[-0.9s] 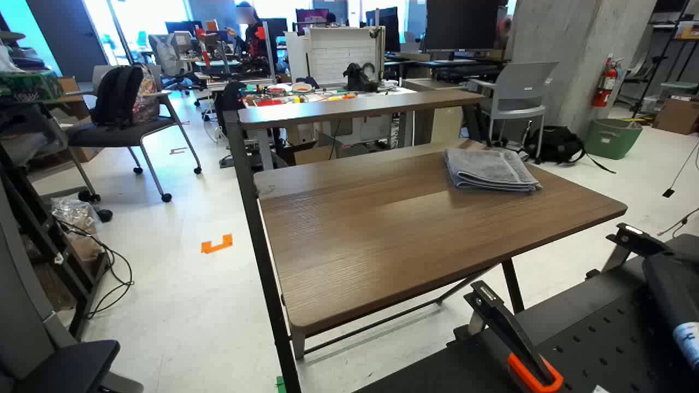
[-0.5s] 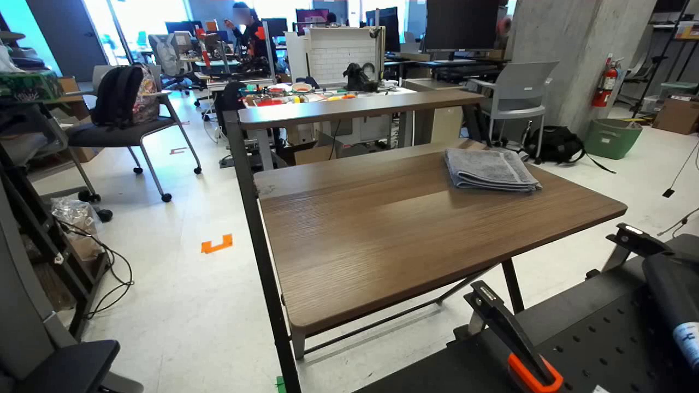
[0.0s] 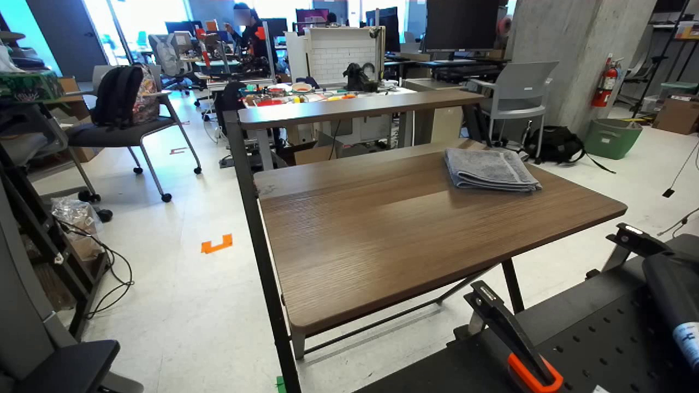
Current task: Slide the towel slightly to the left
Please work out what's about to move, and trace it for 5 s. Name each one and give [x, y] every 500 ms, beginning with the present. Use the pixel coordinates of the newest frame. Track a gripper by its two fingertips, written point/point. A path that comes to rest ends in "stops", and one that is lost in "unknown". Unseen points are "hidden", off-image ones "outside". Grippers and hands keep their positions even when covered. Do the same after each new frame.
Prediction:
robot gripper: outside outside outside outside outside outside [530, 30]/[592, 43] [505, 75]/[561, 81] [491, 101]/[542, 106] [476, 128]/[522, 131] [463, 152]/[504, 154]

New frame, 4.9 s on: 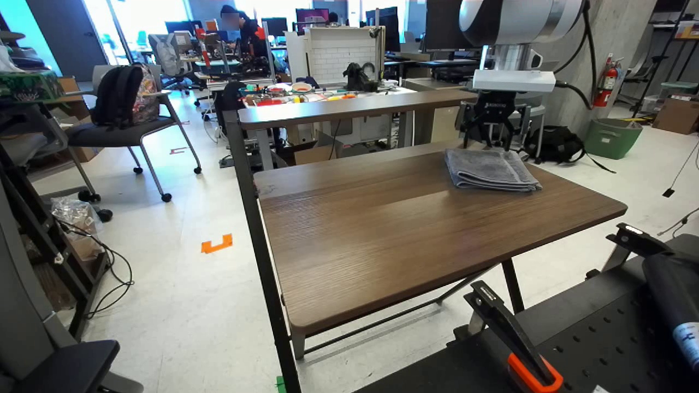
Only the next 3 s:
folded gray towel: [490, 169] [479, 171] [469, 173] [455, 175] [430, 180] [408, 184] [388, 187]
robot gripper: [464, 151]/[506, 153] [451, 157]/[491, 158] [438, 164]/[477, 163] [423, 170]/[460, 167] [399, 175]/[433, 169] [378, 179]/[411, 172] [358, 184]/[392, 176]

